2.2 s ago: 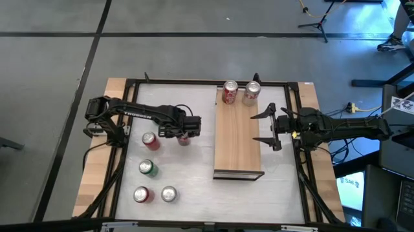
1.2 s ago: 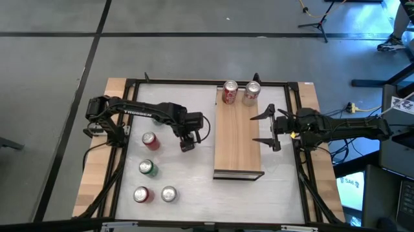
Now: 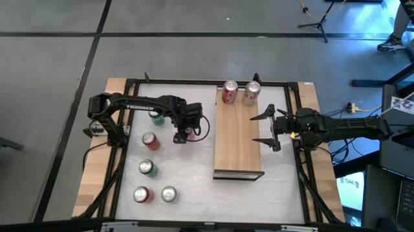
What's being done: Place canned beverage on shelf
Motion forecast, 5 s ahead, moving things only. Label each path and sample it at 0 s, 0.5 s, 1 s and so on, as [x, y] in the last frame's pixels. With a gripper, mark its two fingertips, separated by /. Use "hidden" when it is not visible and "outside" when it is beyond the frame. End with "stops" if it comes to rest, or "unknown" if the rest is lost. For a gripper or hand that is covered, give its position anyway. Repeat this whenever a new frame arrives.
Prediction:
dark red soda can: [189, 132] [189, 132] [189, 131] [190, 126] [190, 123] stops
robot's left gripper: [187, 125]/[186, 136] [188, 124]/[186, 136] [188, 124]/[186, 137] [187, 120]/[186, 134] [185, 113]/[187, 128] [184, 111]/[185, 126] [182, 111]/[183, 127] [184, 114]/[186, 129] [183, 112]/[186, 127] [184, 112]/[188, 127] [190, 114]/[194, 128]

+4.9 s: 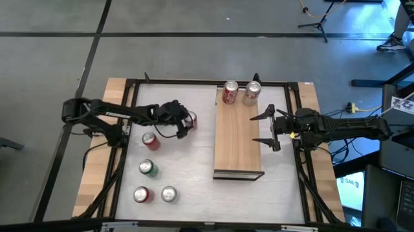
dark red soda can: [190, 121] [191, 122] [191, 122] [191, 122] [191, 122] [193, 123] [199, 114] [209, 110] [218, 109] [226, 108] [228, 109]
robot's left gripper: [190, 113]/[194, 127] [191, 116]/[194, 130] [191, 116]/[195, 130] [192, 115]/[195, 129] [192, 116]/[195, 129] [193, 117]/[195, 127] [199, 108]/[201, 119] [208, 92]/[211, 104] [222, 97]/[224, 109] [230, 99]/[232, 110] [228, 100]/[231, 111]

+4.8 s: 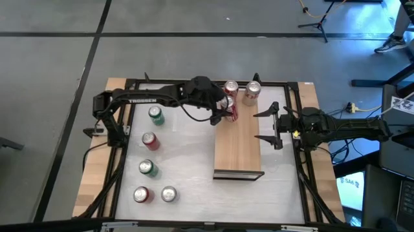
robot's left gripper: [230, 100]/[232, 112] [229, 102]/[231, 113] [229, 102]/[231, 114] [229, 101]/[232, 114] [229, 101]/[232, 114] [230, 101]/[232, 114] [230, 101]/[232, 114] [231, 102]/[233, 117] [230, 98]/[233, 115] [229, 97]/[232, 113] [223, 96]/[226, 113]

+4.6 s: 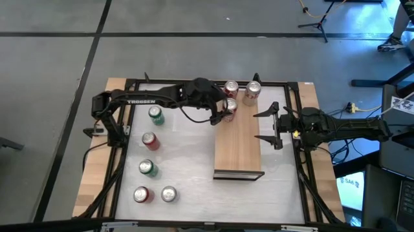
robot's left gripper: [228, 96]/[232, 113] [221, 95]/[224, 113] [218, 110]/[219, 128] [214, 144]/[215, 161] [196, 175]/[201, 189] [164, 189]/[179, 195] [157, 194]/[175, 197] [159, 195]/[177, 198] stops

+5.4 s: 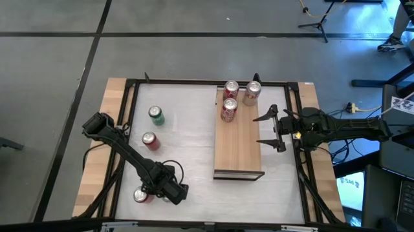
silver soda can: [170, 195] [170, 195] [171, 194] [176, 184] [182, 168] hidden hidden hidden hidden hidden hidden
robot's left gripper: [160, 193]/[178, 196] [163, 193]/[176, 195] [164, 193]/[177, 195] [171, 182]/[183, 187] [180, 164]/[189, 172] [184, 154]/[187, 166] [183, 150]/[180, 163] stops

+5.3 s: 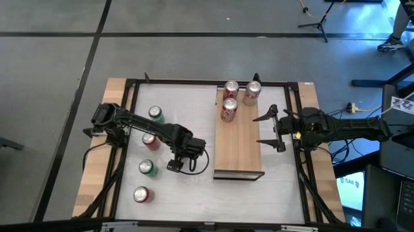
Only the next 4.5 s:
robot's left gripper: [185, 149]/[180, 164] [187, 147]/[182, 163] [186, 148]/[181, 164] [183, 147]/[184, 163] [186, 145]/[192, 160] [175, 148]/[190, 156] [177, 150]/[191, 157] [177, 152]/[191, 160] [177, 154]/[190, 163] [179, 152]/[193, 160]

